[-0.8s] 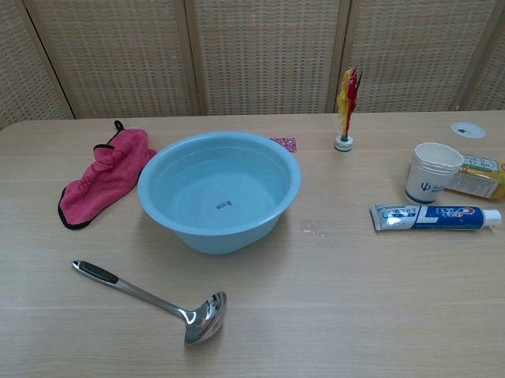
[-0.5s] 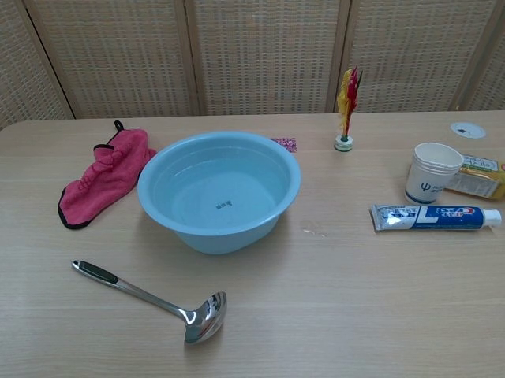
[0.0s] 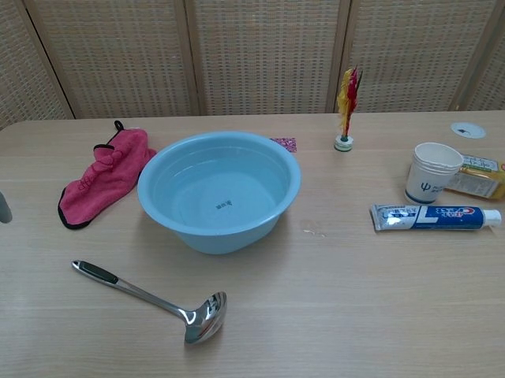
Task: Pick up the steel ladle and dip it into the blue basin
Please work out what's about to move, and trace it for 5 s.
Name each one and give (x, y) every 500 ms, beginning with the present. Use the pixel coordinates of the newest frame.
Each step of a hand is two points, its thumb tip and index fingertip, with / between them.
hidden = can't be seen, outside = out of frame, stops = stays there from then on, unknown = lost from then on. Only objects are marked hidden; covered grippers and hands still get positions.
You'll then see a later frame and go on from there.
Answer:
steel ladle: (156, 302) (156, 302) (156, 302) (156, 302) (157, 302) (148, 308) (138, 289) (148, 236) (182, 180) (212, 166) (218, 180)
robot hand: (0, 248)/(6, 220) (54, 269)/(68, 246) (98, 285)/(115, 268) (112, 287)/(123, 277) (118, 289)/(128, 281) (115, 285)/(125, 279) (101, 257)/(111, 252) (108, 203)/(116, 199) (142, 152)/(148, 149) (174, 140)/(179, 139) (183, 151)/(188, 151)

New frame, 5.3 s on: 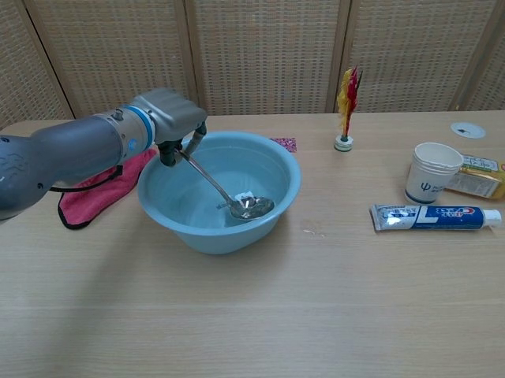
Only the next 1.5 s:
steel ladle: (216, 184) (220, 180) (224, 157) (222, 136)
robot hand: (181, 155)/(187, 154) (187, 150)/(192, 149) (190, 128)/(195, 126) (184, 108)/(190, 106)

